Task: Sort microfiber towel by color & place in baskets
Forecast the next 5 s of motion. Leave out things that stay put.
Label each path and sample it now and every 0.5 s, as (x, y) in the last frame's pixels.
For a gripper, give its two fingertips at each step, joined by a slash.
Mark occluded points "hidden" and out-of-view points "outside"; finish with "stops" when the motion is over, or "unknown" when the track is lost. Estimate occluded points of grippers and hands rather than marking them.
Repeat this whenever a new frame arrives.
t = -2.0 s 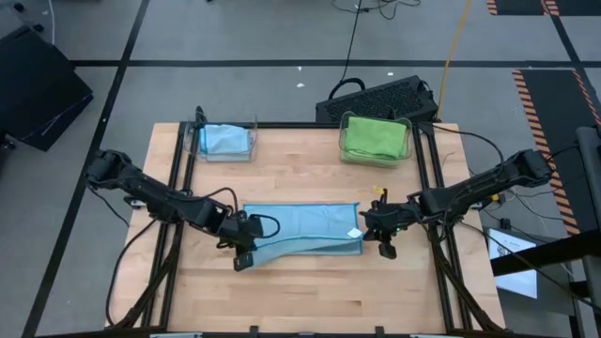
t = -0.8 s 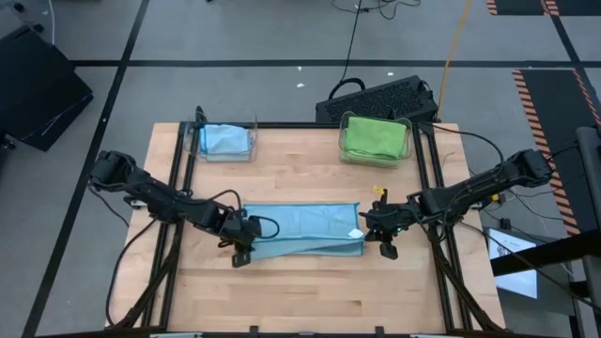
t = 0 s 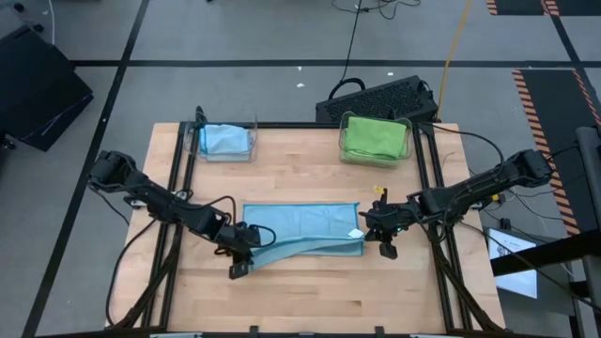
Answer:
light blue microfiber towel: (302, 231) (302, 231) (308, 237) (314, 244) (319, 250) stops
robot's left gripper: (253, 259)/(253, 264) (254, 256)/(255, 261) (251, 255)/(251, 255) (249, 263)/(249, 264) (253, 274)/(253, 274) (263, 285)/(263, 285) (264, 269)/(264, 269) (264, 263)/(264, 263) (265, 253)/(265, 253) (263, 250)/(264, 252) (261, 243)/(264, 248)
robot's right gripper: (365, 240)/(365, 240) (363, 236)/(363, 236) (364, 238)/(364, 238) (384, 256)/(384, 256) (395, 266)/(395, 266) (397, 270)/(397, 270) (381, 251)/(381, 251) (374, 235)/(374, 235) (372, 225)/(372, 225) (371, 222)/(371, 221) (368, 216)/(370, 209)

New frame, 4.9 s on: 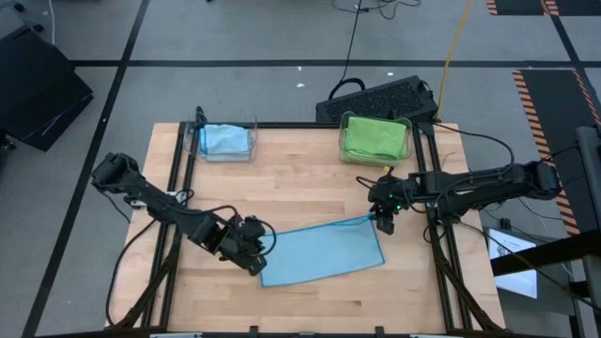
robot's left gripper: (262, 244)/(265, 248) (262, 247)/(265, 251) (269, 245)/(272, 249) (263, 238)/(266, 242) (260, 237)/(262, 241) (259, 238)/(261, 242) (263, 243)/(265, 247) (260, 268)/(264, 267) (260, 297)/(270, 293) (261, 293)/(272, 289) (261, 284)/(271, 280)
robot's right gripper: (369, 218)/(370, 212) (365, 219)/(368, 212) (359, 221)/(361, 218) (359, 224)/(359, 224) (360, 215)/(360, 215) (357, 212)/(358, 212) (359, 221)/(359, 221) (361, 225)/(361, 225) stops

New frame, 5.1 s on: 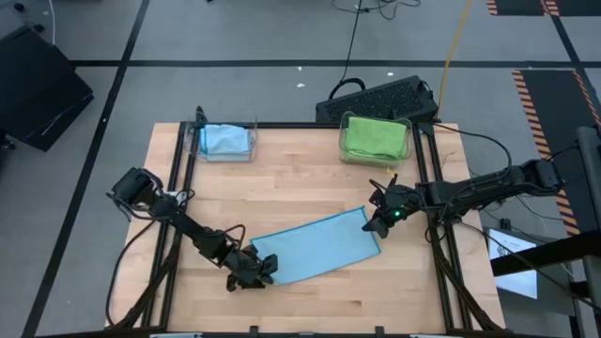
robot's left gripper: (261, 283)/(269, 279) (261, 281)/(262, 281) (258, 284)/(258, 284) (256, 279)/(256, 279) (253, 278)/(253, 278) (253, 277)/(254, 277) (253, 278)/(253, 278) (252, 278)/(252, 278) (249, 277)/(250, 277) (245, 274)/(246, 274) (245, 274)/(246, 274)
robot's right gripper: (362, 229)/(362, 229) (355, 226)/(355, 226) (306, 222)/(306, 221) (266, 227)/(265, 221) (254, 232)/(250, 225) (250, 238)/(246, 229) (253, 241)/(250, 232) (258, 238)/(258, 237) (257, 232)/(257, 232) (254, 230)/(252, 223) (251, 239)/(246, 228)

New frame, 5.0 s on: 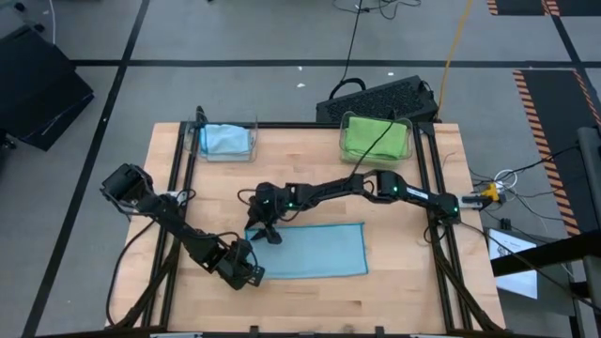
light blue microfiber towel: (306, 252) (306, 252) (305, 251) (305, 251) (305, 251) (305, 251) (304, 251) (310, 234) (312, 228) (304, 228) (307, 233)
robot's left gripper: (245, 274)/(246, 274) (245, 275)/(245, 275) (245, 275)/(245, 275) (245, 274)/(246, 274) (246, 274)/(246, 274) (246, 274)/(246, 274) (240, 256)/(240, 256) (262, 216)/(262, 216) (281, 201)/(281, 202) (277, 218)/(277, 218) (291, 245)/(291, 245)
robot's right gripper: (251, 239)/(246, 228) (253, 239)/(249, 229) (250, 236)/(246, 226) (246, 232)/(244, 221) (253, 237)/(250, 227) (256, 233)/(256, 233) (262, 214)/(262, 214) (287, 184)/(287, 184) (310, 188)/(310, 188) (329, 200)/(329, 200) (339, 228)/(339, 228)

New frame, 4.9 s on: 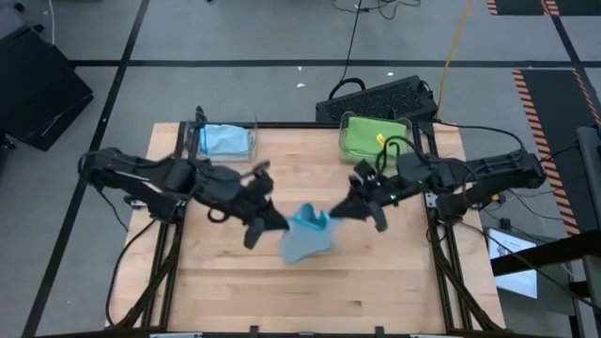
light blue microfiber towel: (307, 234) (305, 228) (303, 222) (305, 206) (304, 204) (304, 197) (303, 197) (300, 196) (301, 203) (302, 213) (302, 214)
robot's left gripper: (292, 227)/(292, 227) (295, 255)/(295, 255) (289, 195)/(289, 195) (287, 172)/(287, 172) (284, 168)/(284, 168) (283, 152)/(283, 153) (278, 157)/(278, 158) (272, 152)/(272, 152) (275, 173)/(276, 174) (277, 196)/(277, 196) (278, 214)/(278, 215)
robot's right gripper: (330, 213)/(330, 213) (347, 246)/(347, 246) (327, 195)/(327, 195) (326, 168)/(326, 168) (319, 170)/(319, 170) (321, 153)/(321, 153) (318, 150)/(318, 150) (311, 150)/(311, 150) (311, 166)/(312, 166) (313, 196)/(313, 196) (318, 214)/(318, 214)

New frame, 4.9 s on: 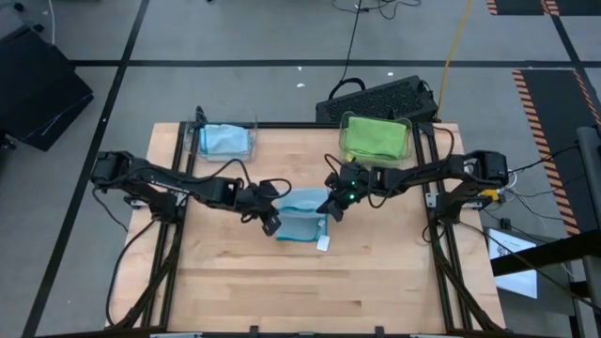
light blue microfiber towel: (302, 214) (302, 215) (302, 214) (301, 210) (301, 202) (301, 202) (301, 201) (301, 200) (301, 202) (301, 207) (301, 210)
robot's left gripper: (278, 212)/(279, 213) (276, 219)/(276, 219) (277, 204)/(277, 204) (278, 179)/(278, 179) (277, 171)/(278, 171) (277, 164)/(277, 165) (276, 160)/(276, 160) (276, 151)/(277, 151) (274, 170)/(275, 171) (276, 185)/(276, 185) (276, 198)/(276, 198)
robot's right gripper: (317, 211)/(317, 211) (318, 216)/(318, 216) (316, 203)/(316, 203) (314, 186)/(314, 186) (316, 163)/(316, 163) (315, 161)/(315, 161) (313, 160)/(313, 160) (316, 147)/(316, 147) (313, 165)/(313, 165) (313, 179)/(313, 179) (313, 194)/(313, 194)

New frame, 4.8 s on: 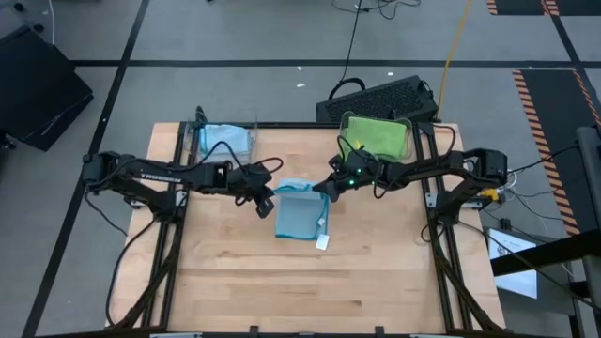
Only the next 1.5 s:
robot's left gripper: (274, 193)/(274, 193) (279, 205)/(279, 206) (277, 216)/(277, 217) (275, 216)/(275, 216)
robot's right gripper: (312, 187)/(313, 187) (315, 204)/(315, 204) (317, 208)/(317, 208) (316, 214)/(316, 214)

